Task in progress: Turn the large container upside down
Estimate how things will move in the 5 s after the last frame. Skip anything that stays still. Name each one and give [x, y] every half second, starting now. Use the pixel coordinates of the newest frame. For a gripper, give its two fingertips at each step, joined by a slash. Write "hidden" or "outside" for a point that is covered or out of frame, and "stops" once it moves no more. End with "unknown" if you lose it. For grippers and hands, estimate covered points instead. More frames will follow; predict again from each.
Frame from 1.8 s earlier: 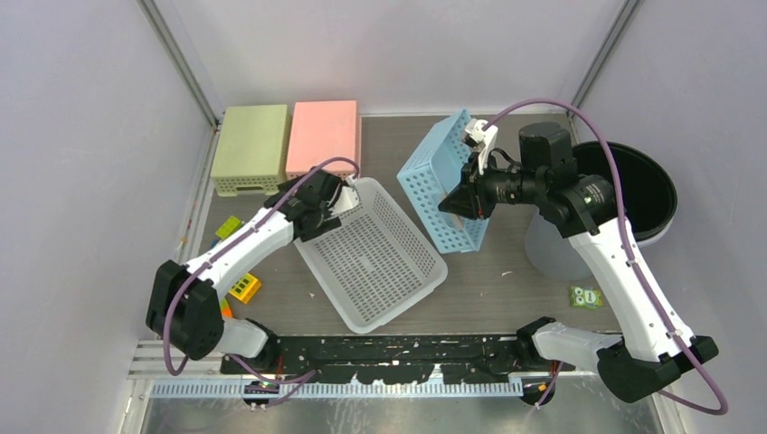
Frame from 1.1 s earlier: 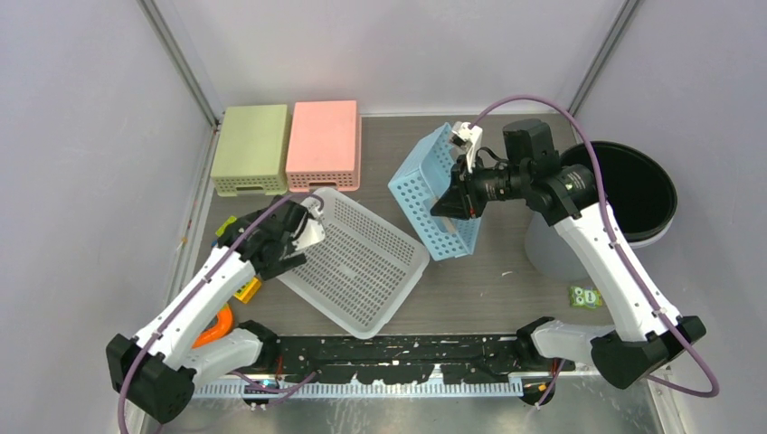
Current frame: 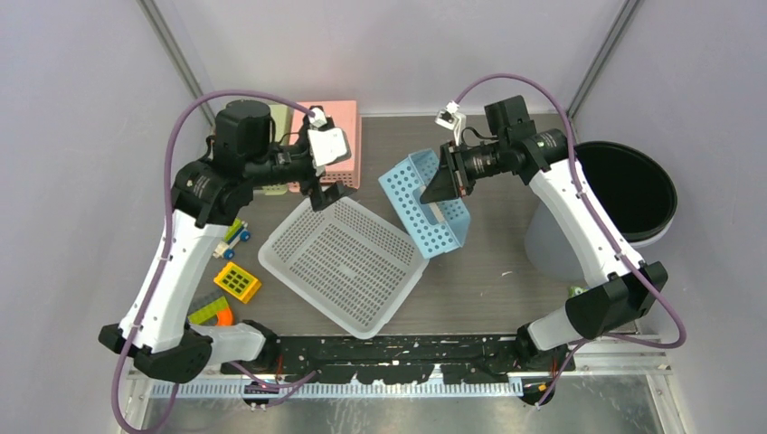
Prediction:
blue perforated basket: [425, 204] [425, 238] [430, 242] [437, 239] [438, 234] [434, 231] [429, 227] [427, 222] [426, 219] [430, 216] [439, 217]
robot's left gripper: [346, 142]/[358, 189] [387, 174]/[379, 221] [400, 207]/[389, 237] [409, 222]/[402, 238] [410, 234]/[409, 236] [403, 237]/[402, 239] [404, 234]/[403, 236] [404, 232]/[403, 234] [404, 226]/[404, 228] [408, 222]/[408, 224] [406, 192]/[406, 228]
robot's right gripper: [422, 199]/[423, 198] [421, 243]/[422, 240] [428, 249]/[429, 247] [430, 248]/[430, 245] [435, 250]/[435, 247] [443, 253]/[446, 235] [443, 253]/[450, 223] [439, 250]/[441, 225] [439, 237]/[441, 219] [437, 230]/[438, 221] [443, 226]/[443, 219]

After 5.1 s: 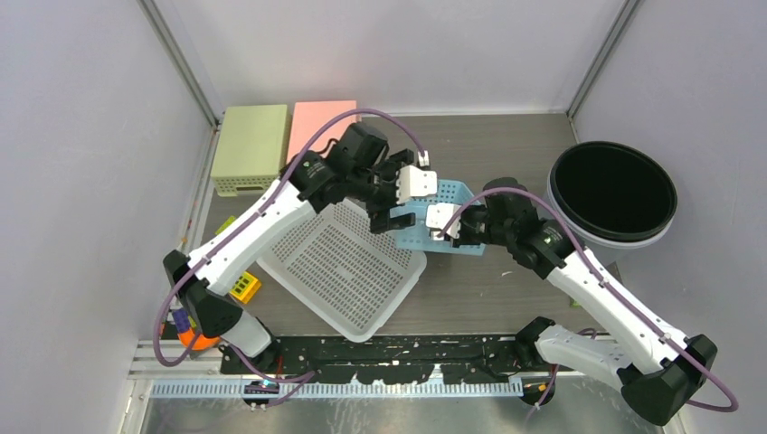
blue perforated basket: [440, 217] [449, 216] [462, 178] [448, 163] [444, 162] [439, 161] [438, 161] [436, 161] [433, 161] [434, 156] [435, 152]
robot's left gripper: [405, 185]/[406, 226] [341, 119]/[365, 160] [304, 154]/[329, 188] [303, 190]/[325, 225] [308, 207]/[327, 241] stops
robot's right gripper: [443, 224]/[444, 217] [450, 200]/[452, 194] [466, 154]/[470, 149] [466, 130]/[471, 129] [469, 130]/[473, 131] [472, 135]/[476, 136] [476, 144]/[480, 145] [474, 150]/[478, 152] [475, 154]/[481, 156] stops

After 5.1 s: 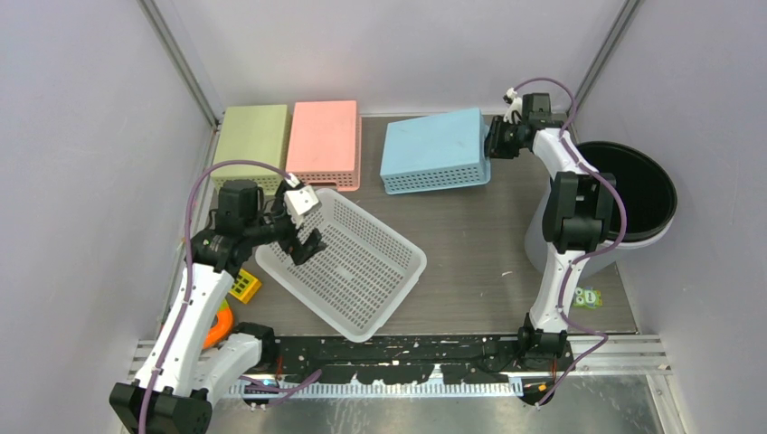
blue perforated basket: [435, 151] [436, 150] [434, 151] [419, 162] stops
robot's left gripper: [308, 211]/[326, 244] [307, 211]/[326, 243] [306, 211]/[325, 243] [306, 211]/[325, 243] [305, 211]/[325, 242] [304, 211]/[324, 242] [300, 185]/[322, 214] [348, 138]/[370, 162] [369, 144]/[390, 167] [373, 159]/[389, 188] [365, 149]/[380, 179]
robot's right gripper: [480, 154]/[488, 156] [481, 155]/[491, 157] [484, 150]/[494, 154] [484, 145]/[494, 151] [475, 138]/[488, 137] [417, 166]/[432, 153] [429, 188]/[443, 174] [455, 183]/[467, 174] [476, 199]/[489, 193] [472, 122]/[489, 120] [459, 126]/[474, 128]

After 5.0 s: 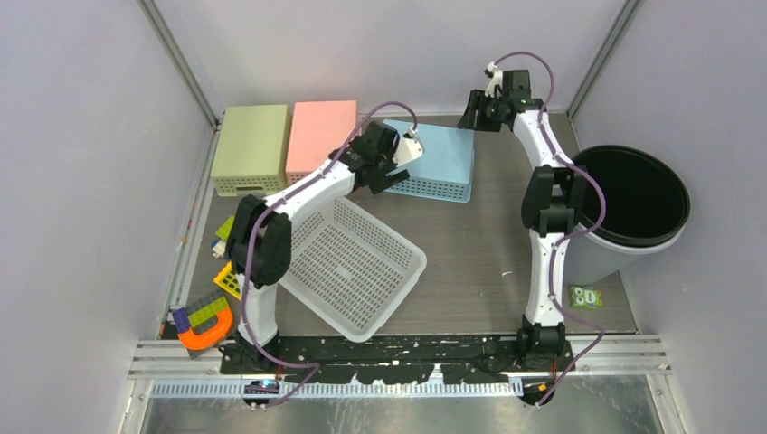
robot's left gripper: [365, 149]/[380, 179] [371, 151]/[384, 180] [372, 133]/[384, 161] [372, 123]/[386, 150] [356, 106]/[376, 134] [343, 175]/[357, 211] [347, 202]/[351, 239] [375, 201]/[371, 229] [363, 219]/[361, 230] [355, 219]/[355, 229] [348, 200]/[353, 234]
robot's right gripper: [459, 127]/[474, 128] [455, 127]/[469, 128] [459, 143]/[471, 144] [461, 160]/[472, 162] [456, 162]/[471, 159] [455, 189]/[472, 174] [455, 183]/[472, 168] [456, 181]/[473, 165] [454, 183]/[470, 166] [450, 189]/[462, 168] [429, 180]/[442, 161]

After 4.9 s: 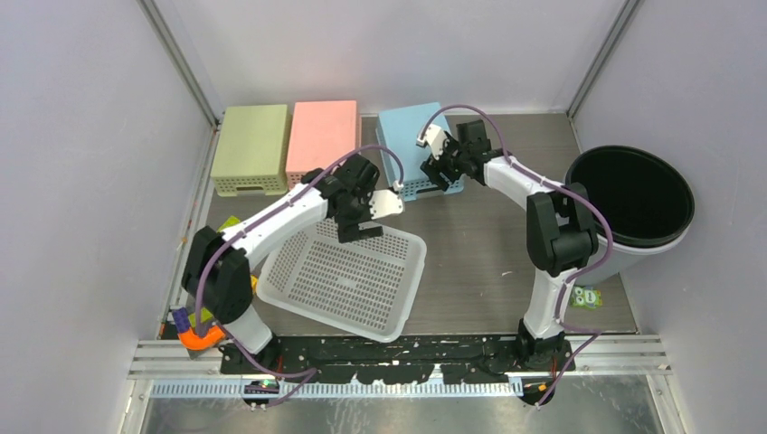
blue perforated basket: [418, 151] [411, 145] [411, 145] [411, 145] [410, 145] [406, 145] stops
robot's left gripper: [348, 202]/[353, 236] [346, 177]/[356, 213] [342, 158]/[357, 193] [338, 167]/[353, 201] [324, 172]/[341, 205] [327, 174]/[344, 207] stops
robot's right gripper: [431, 181]/[443, 161] [413, 174]/[426, 155] [413, 166]/[429, 153] [433, 125]/[452, 124] [430, 142]/[446, 144] [425, 145]/[440, 148] [419, 148]/[433, 150] [419, 150]/[433, 148] [431, 114]/[447, 116] [428, 123]/[443, 128] [422, 121]/[434, 126]

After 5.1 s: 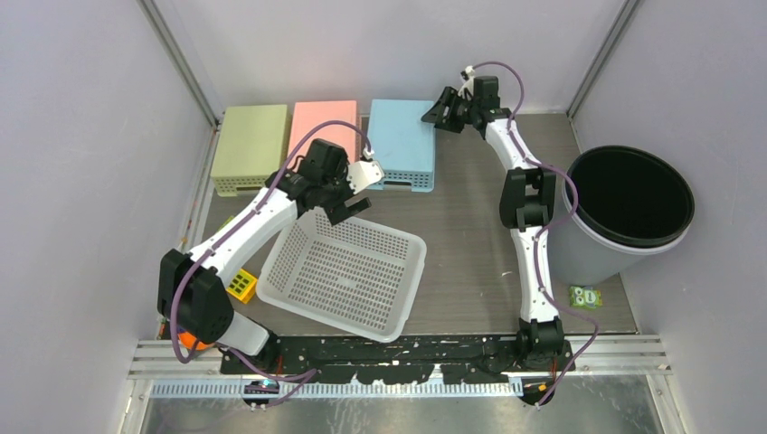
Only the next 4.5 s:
large white perforated basket: [342, 275] [342, 275] [342, 275] [342, 275] [342, 275] [342, 275] [342, 275] [342, 275] [342, 275] [354, 264]
robot's left gripper: [331, 179]/[346, 211] [331, 179]/[347, 211] [331, 180]/[347, 212] [322, 188]/[333, 226] [314, 229]/[322, 267] [307, 229]/[321, 265] stops
robot's right gripper: [420, 120]/[432, 126] [413, 121]/[425, 125] [417, 119]/[429, 124] [438, 132]/[455, 120] [439, 268]/[431, 229] [434, 296]/[415, 262] [416, 301]/[398, 272] [413, 302]/[397, 278] [415, 305]/[401, 288] [409, 301]/[404, 295]

